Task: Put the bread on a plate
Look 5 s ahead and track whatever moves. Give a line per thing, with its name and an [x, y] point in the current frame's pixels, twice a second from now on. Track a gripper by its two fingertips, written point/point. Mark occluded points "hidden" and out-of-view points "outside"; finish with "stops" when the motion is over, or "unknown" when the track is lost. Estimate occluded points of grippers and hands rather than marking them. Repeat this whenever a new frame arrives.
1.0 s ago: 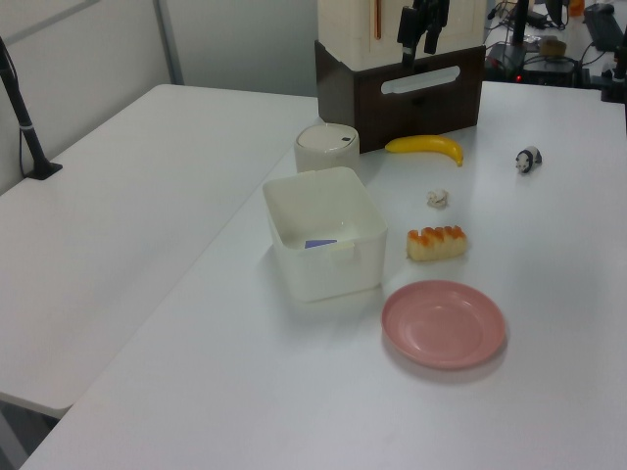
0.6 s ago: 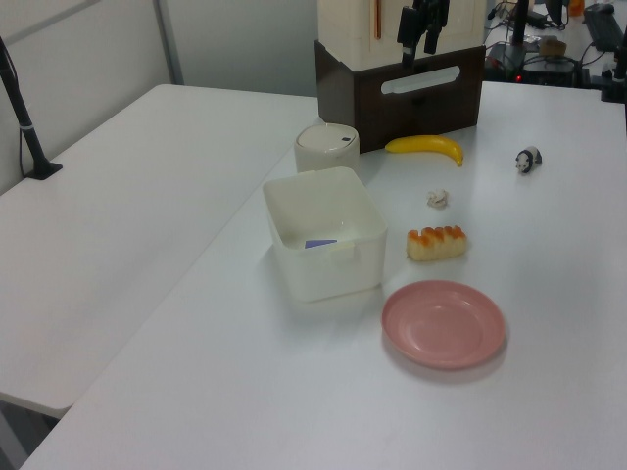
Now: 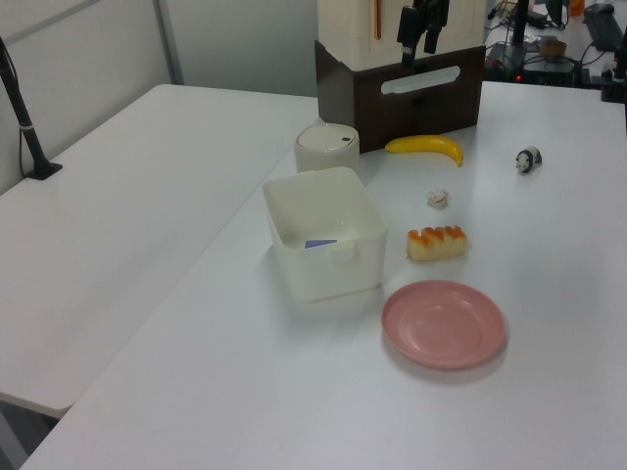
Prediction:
bread with orange topping: [437, 244] [437, 244] [437, 244] [437, 244] [437, 244] [437, 244] [437, 244] [437, 244] [433, 244] [449, 241] [461, 286]
gripper: [429, 54]/[408, 67] [427, 58]/[407, 71] [423, 70]/[406, 86] [423, 81]/[409, 100] [433, 123]/[432, 147] [441, 185]/[449, 214] [430, 209]/[442, 239] [429, 227]/[440, 255] [432, 242]/[433, 246] [446, 239]/[448, 243] [458, 279]/[460, 283]

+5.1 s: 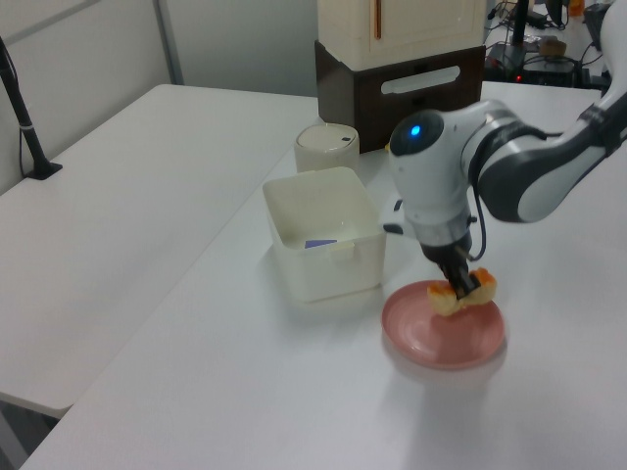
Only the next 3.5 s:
bread with orange topping: [462, 293] [435, 314] [431, 324] stops
gripper: [458, 288]/[461, 291] [428, 305]/[433, 316] [410, 259]/[425, 298] [435, 156]/[452, 188] [434, 124]/[440, 148] [426, 91]/[415, 107] [418, 74]/[399, 88] [432, 58]/[411, 72]

